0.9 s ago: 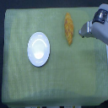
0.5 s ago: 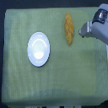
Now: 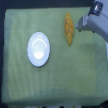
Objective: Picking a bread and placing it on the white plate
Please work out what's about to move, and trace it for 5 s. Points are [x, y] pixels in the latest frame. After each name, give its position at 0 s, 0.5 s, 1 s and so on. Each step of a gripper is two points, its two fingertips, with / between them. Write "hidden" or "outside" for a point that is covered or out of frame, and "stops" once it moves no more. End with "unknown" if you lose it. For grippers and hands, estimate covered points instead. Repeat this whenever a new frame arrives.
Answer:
golden bread loaf: [69, 29] [69, 29] [69, 29] [69, 29] [69, 29] [69, 30] [69, 30] [69, 30] [70, 28] [64, 34] [47, 45]
robot gripper: [80, 31]/[93, 32] [75, 25]/[87, 27] [69, 22]/[81, 23] [66, 20]/[77, 21] [63, 21]/[75, 22] [64, 24]/[75, 25] [65, 25]/[74, 26] [66, 25]/[72, 26] [67, 23]/[74, 23] [61, 28]/[67, 29] [43, 39]/[50, 39]

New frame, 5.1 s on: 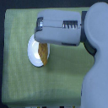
golden bread loaf: [43, 48] [39, 49] [38, 48] [38, 49] [38, 47] [39, 46] stops
robot gripper: [39, 41]/[46, 41] [35, 43]/[42, 43] [35, 42]/[41, 42] [33, 42]/[43, 42] [31, 41]/[44, 42] [30, 40]/[45, 41] [33, 33]/[46, 34] [39, 24]/[52, 25] [47, 21]/[61, 22] [59, 19]/[72, 20] [71, 19]/[84, 20]

